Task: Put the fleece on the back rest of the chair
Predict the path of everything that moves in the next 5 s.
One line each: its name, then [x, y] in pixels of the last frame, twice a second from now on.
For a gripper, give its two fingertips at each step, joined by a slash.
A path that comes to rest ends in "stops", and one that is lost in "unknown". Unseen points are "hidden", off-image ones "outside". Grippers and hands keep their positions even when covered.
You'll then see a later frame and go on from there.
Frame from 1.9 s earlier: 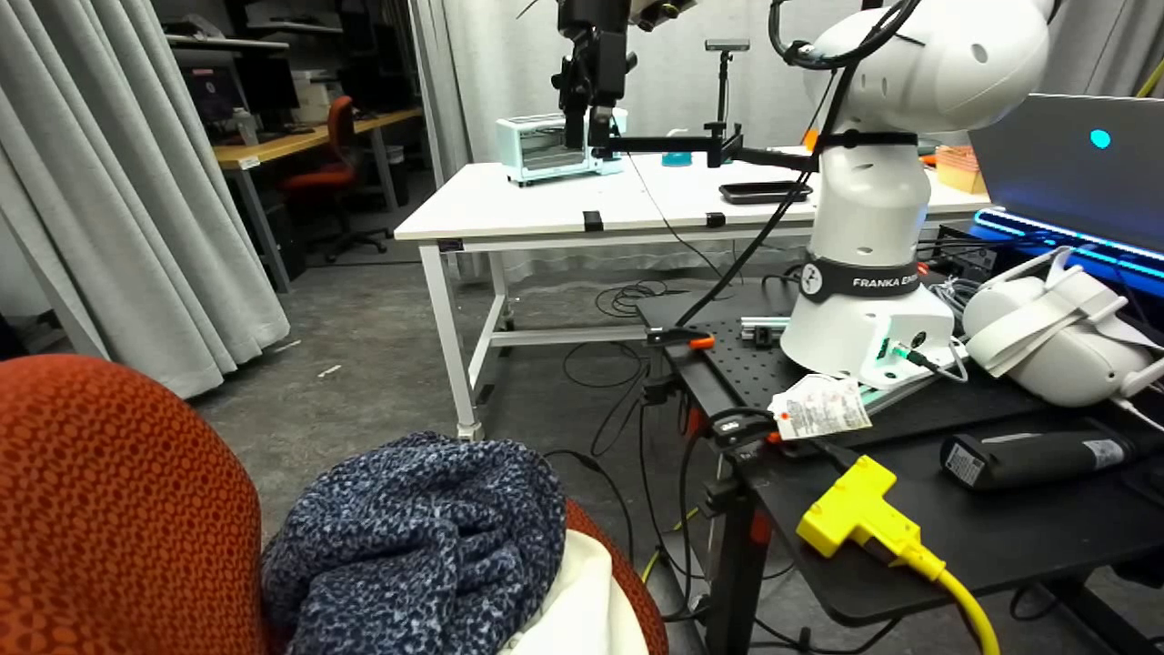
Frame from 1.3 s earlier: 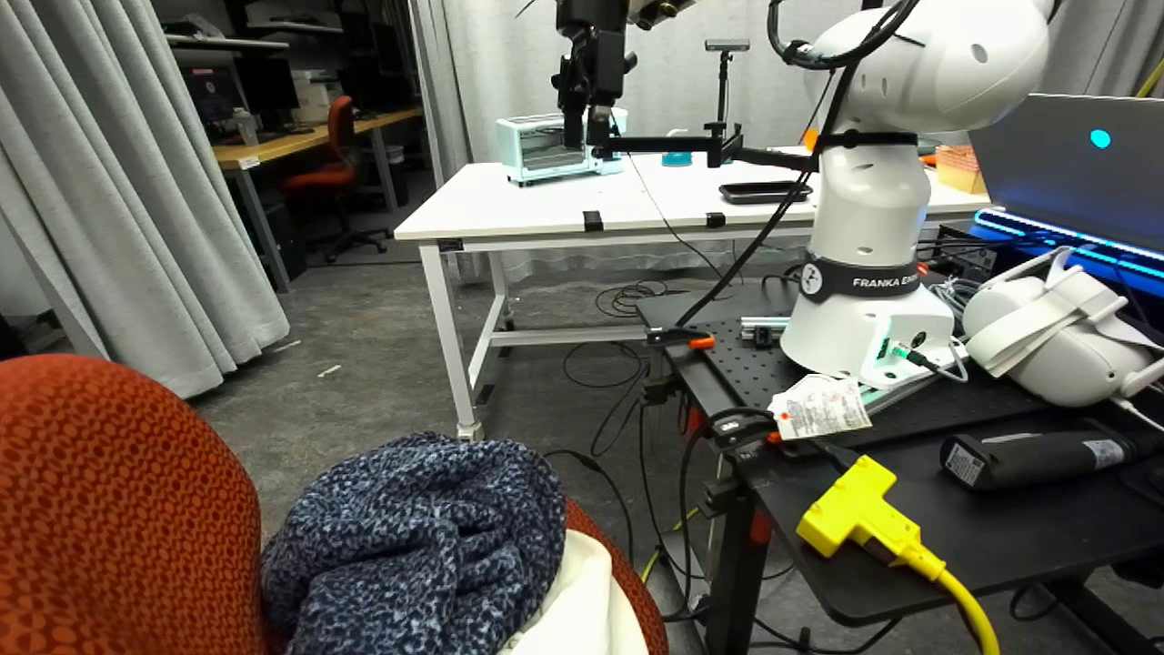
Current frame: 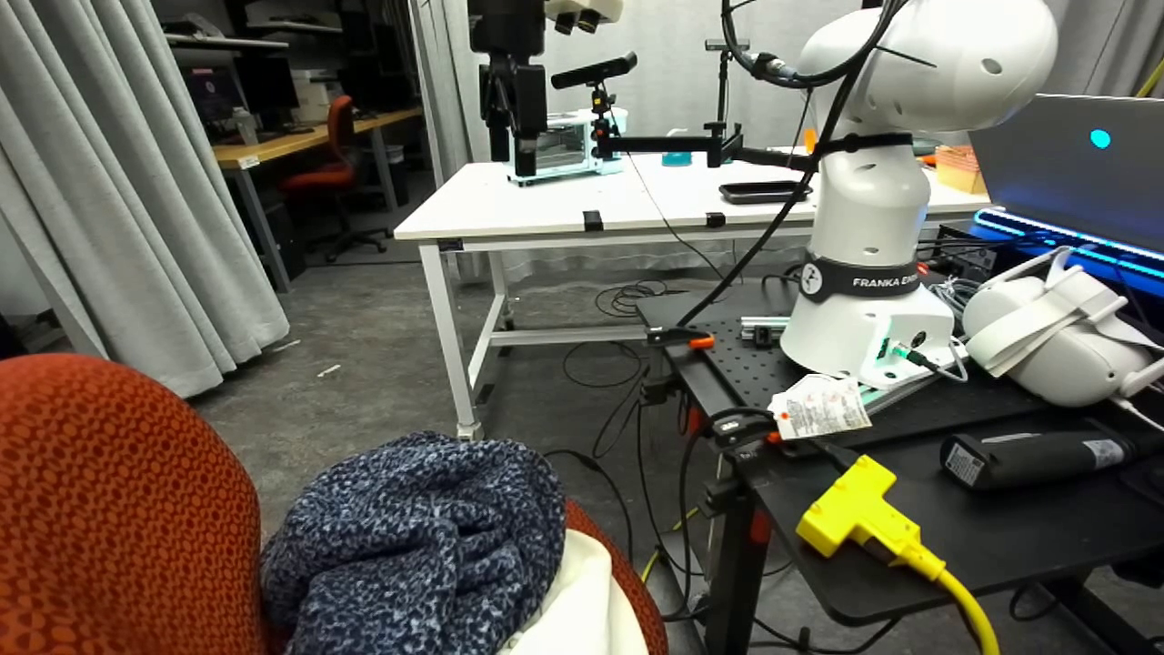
gripper: [500, 160]/[524, 175] [481, 215]/[506, 237] [458, 307]/[484, 339] [455, 326]/[482, 359] [445, 333]/[478, 366] [362, 410]/[396, 451] [369, 428]/[388, 464] [396, 488]/[416, 524] [414, 500]/[432, 530] [395, 521]/[402, 532] [331, 526]/[332, 528]

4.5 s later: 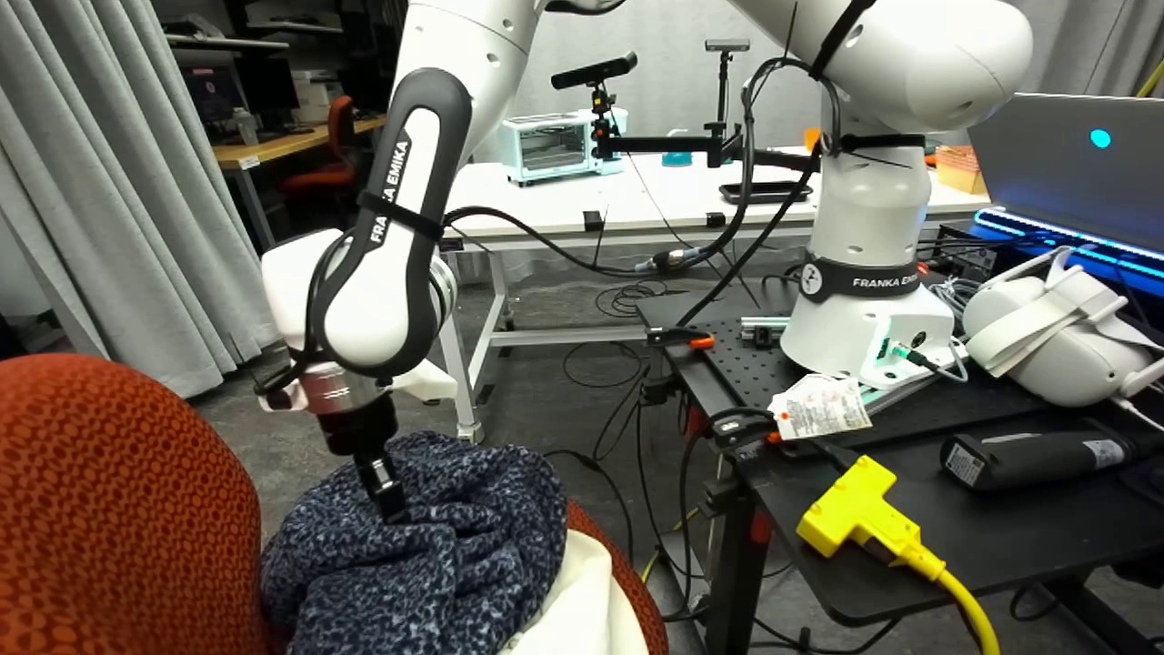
dark blue speckled fleece: [415, 553] [403, 551] [333, 544] [248, 524] [188, 501] [174, 496] [173, 511] [175, 519] stops
gripper: [393, 522]/[400, 532] [324, 527]/[325, 529] [144, 500]/[145, 502] outside outside outside stops

